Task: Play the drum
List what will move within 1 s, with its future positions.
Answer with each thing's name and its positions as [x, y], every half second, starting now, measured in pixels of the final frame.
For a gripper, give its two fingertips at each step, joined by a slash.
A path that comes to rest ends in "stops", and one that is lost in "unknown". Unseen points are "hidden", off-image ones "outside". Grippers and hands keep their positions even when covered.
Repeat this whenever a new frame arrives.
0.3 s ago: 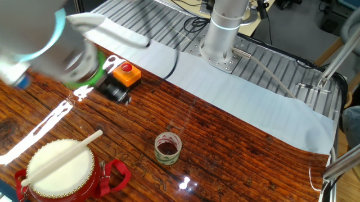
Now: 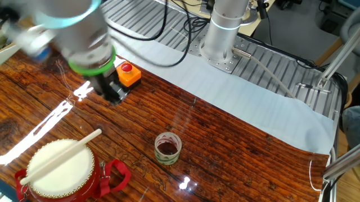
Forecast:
gripper: [117, 104]/[113, 101] [103, 99]/[103, 99] [129, 87]/[129, 87]

